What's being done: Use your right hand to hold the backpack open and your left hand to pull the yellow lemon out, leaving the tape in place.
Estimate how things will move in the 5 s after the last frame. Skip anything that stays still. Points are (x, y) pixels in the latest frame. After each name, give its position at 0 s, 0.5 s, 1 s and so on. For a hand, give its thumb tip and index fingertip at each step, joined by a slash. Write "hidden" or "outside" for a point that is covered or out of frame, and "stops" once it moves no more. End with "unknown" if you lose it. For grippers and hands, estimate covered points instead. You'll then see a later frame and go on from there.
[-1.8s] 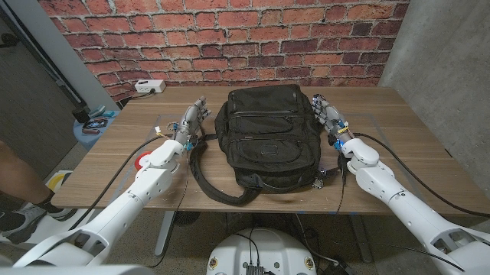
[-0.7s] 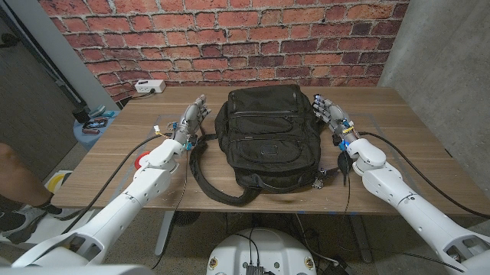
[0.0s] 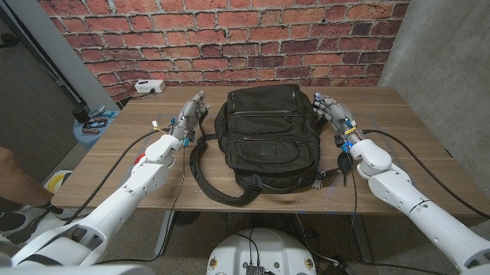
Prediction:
right robot hand: (313, 106)/(315, 94) (311, 107)/(313, 92) (310, 107)/(313, 92) (311, 107)/(312, 95) (310, 107)/(309, 99) (307, 112)/(308, 101) (305, 118)/(308, 105) (305, 127)/(308, 110) (306, 136)/(309, 116) (305, 145)/(307, 124) (302, 155)/(304, 132)

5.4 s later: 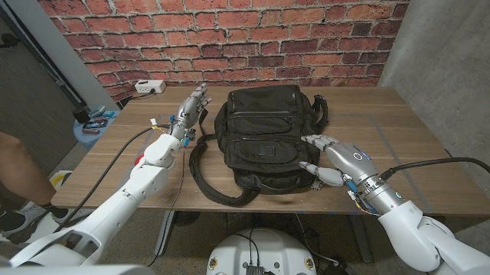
right robot hand: (299, 163)/(302, 138) (299, 170)/(300, 144) (299, 175)/(301, 148) (299, 174)/(300, 149) (299, 173)/(300, 150) (299, 172)/(299, 150) (299, 170)/(298, 149) (297, 168)/(298, 148) (297, 167)/(297, 148) (299, 168)/(296, 150) (300, 167)/(295, 152)

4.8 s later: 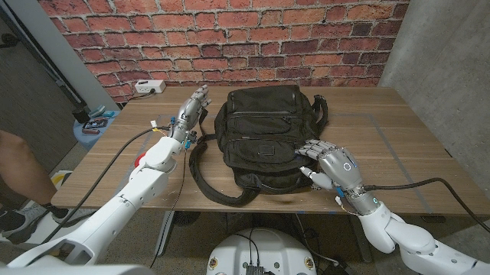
right robot hand: (300, 168)/(296, 152) (300, 166)/(294, 151) (298, 162)/(293, 150) (297, 157)/(291, 147) (295, 150)/(289, 141) (296, 142)/(291, 134) (298, 134)/(293, 127) (300, 127)/(296, 120) (300, 120)/(297, 112) (300, 113)/(299, 105) (299, 106)/(302, 99)

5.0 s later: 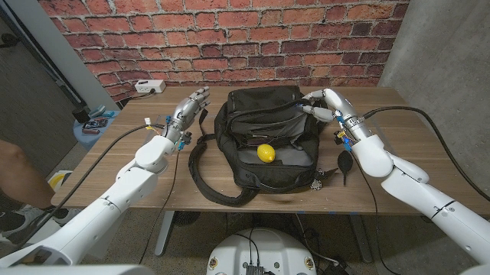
left robot hand: (198, 99)/(207, 87) (197, 101)/(208, 89) (194, 102)/(209, 89) (193, 102)/(209, 89) (193, 101)/(211, 88) (194, 101)/(216, 91) (198, 102)/(220, 95) (201, 104)/(223, 98) (204, 106)/(227, 100) (211, 109)/(233, 102) (223, 110)/(242, 103)
right robot hand: (299, 106)/(302, 99) (298, 102)/(304, 94) (299, 99)/(306, 91) (299, 97)/(307, 88) (299, 94)/(308, 85) (299, 91)/(307, 82) (297, 90)/(307, 80) (297, 88)/(306, 79) (297, 87)/(307, 79) (300, 89)/(309, 79) (302, 89)/(311, 80)

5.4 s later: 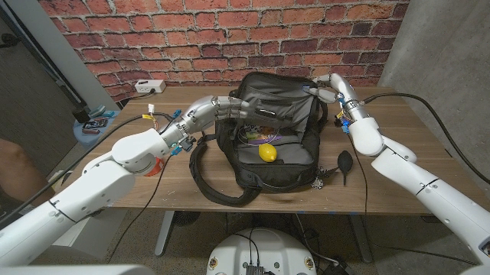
left robot hand: (232, 110)/(249, 104) (249, 106)/(257, 105) (250, 110)/(261, 109) (260, 117)/(265, 113) (266, 120)/(269, 117) (272, 123)/(275, 119) (273, 124)/(275, 120) (275, 128)/(278, 123) (279, 132)/(282, 126) (281, 135)/(284, 129) (277, 135)/(281, 128)
right robot hand: (303, 89)/(312, 80) (307, 87)/(316, 79) (308, 87)/(317, 79) (309, 87)/(318, 79) (313, 87)/(322, 79) (315, 86)/(325, 78) (315, 86)/(325, 79) (311, 86)/(321, 78) (309, 86)/(318, 77) stops

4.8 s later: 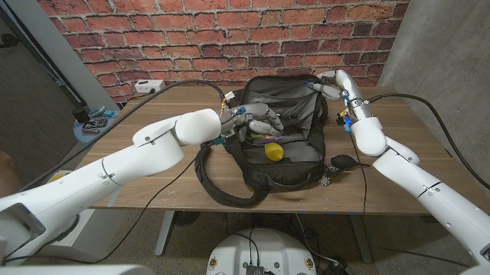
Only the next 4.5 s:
left robot hand: (279, 135)/(283, 129) (274, 136)/(279, 127) (272, 138)/(280, 128) (270, 141)/(281, 129) (266, 144)/(281, 130) (264, 147)/(281, 131) (264, 148)/(282, 133) (264, 150)/(282, 135) (263, 154)/(283, 142) (263, 156)/(283, 144)

